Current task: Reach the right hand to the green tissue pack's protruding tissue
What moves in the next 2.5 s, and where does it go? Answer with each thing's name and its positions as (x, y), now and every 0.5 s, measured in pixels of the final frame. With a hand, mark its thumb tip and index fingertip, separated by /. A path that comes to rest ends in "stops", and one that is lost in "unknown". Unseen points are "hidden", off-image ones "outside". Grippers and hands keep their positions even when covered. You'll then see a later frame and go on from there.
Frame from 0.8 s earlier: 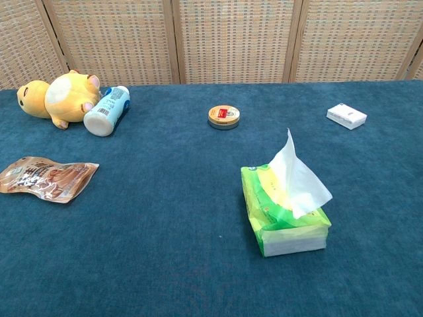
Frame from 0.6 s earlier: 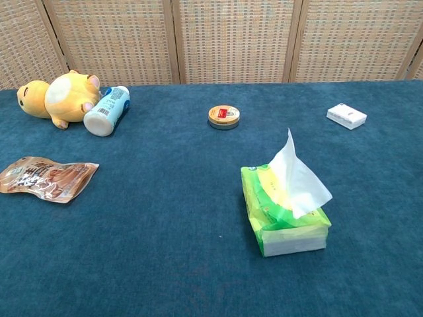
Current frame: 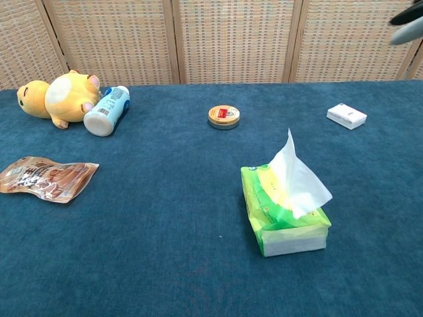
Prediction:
white tissue sheet: (297, 180) (297, 180) (297, 181) (290, 177) (298, 110) (307, 44)
right robot hand: (422, 86)/(392, 42) (361, 166)/(297, 127) (310, 177)/(276, 164) (289, 166)/(279, 162) (301, 82)/(296, 80) (317, 0)/(311, 0)

